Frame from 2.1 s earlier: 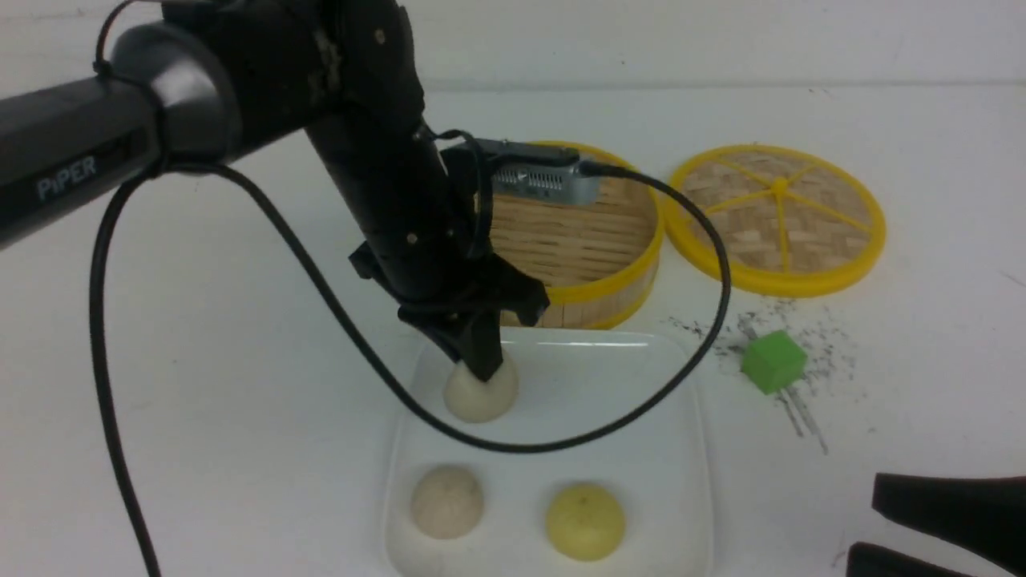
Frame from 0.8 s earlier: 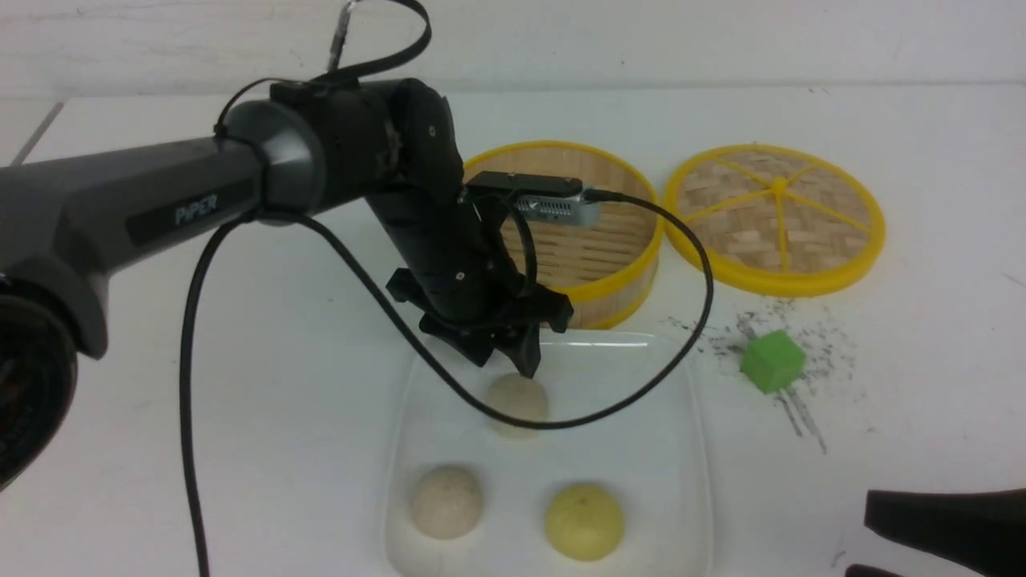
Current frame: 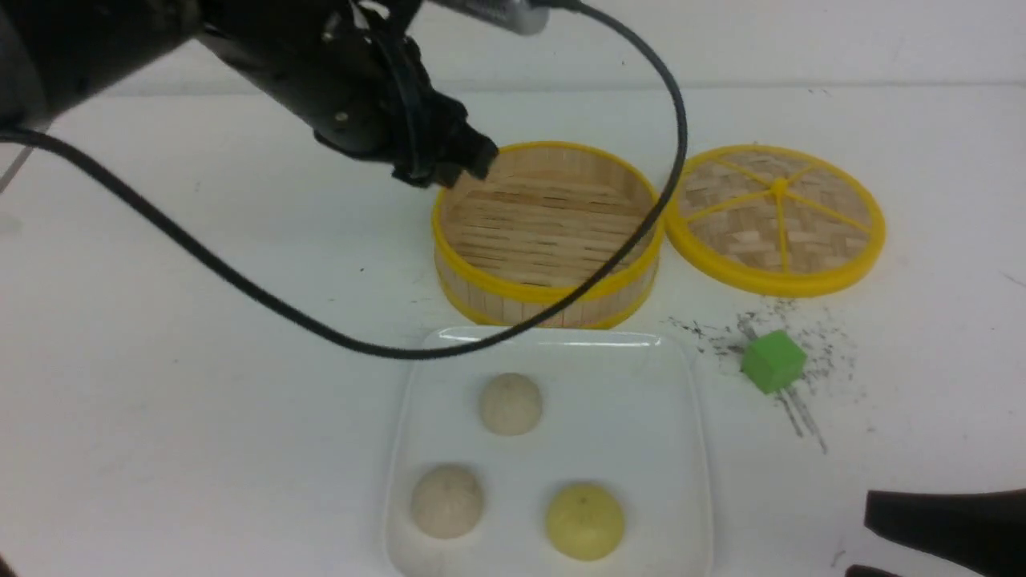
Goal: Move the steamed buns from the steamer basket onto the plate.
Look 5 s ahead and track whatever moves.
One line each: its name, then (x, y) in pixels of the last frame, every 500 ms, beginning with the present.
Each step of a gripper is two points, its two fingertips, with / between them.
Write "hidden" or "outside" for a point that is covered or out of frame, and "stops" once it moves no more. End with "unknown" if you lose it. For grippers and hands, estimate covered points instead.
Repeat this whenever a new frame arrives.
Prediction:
robot's left gripper: (413, 153)/(458, 174) outside/(388, 8) outside outside outside outside outside outside outside outside outside
robot's right gripper: outside/(868, 518) (880, 479)/(910, 425) outside outside outside outside outside outside outside (1019, 572)/outside outside/(1015, 571)

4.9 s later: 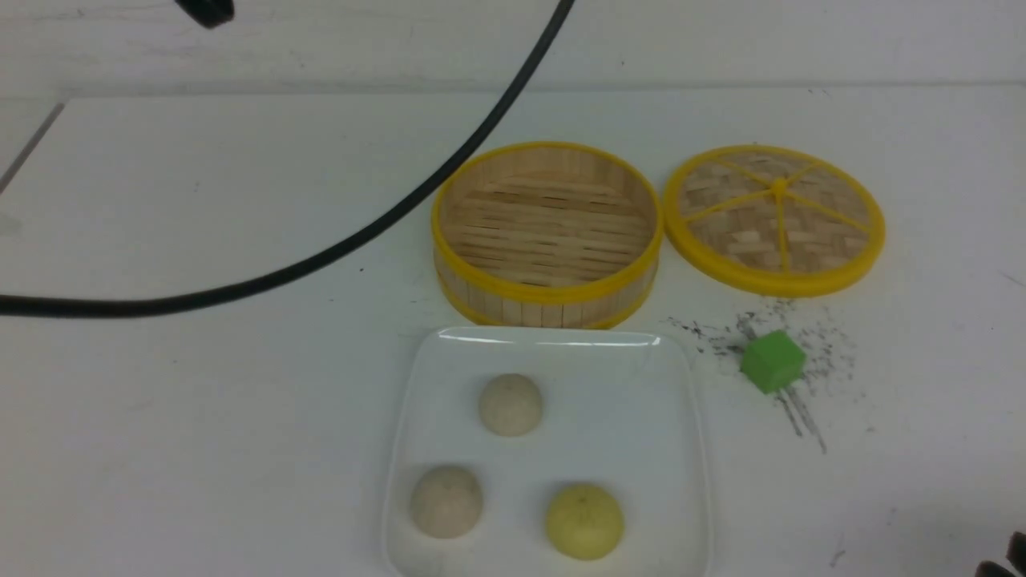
robot's left gripper: outside outside outside outside (373, 116)/(404, 131) (373, 200)/(398, 218) (332, 61)/(368, 71) (275, 113)/(316, 121) (108, 337)/(151, 334) (41, 518)/(85, 511) outside/(18, 542)
robot's right gripper: (990, 575)/(1020, 548) outside outside outside stops

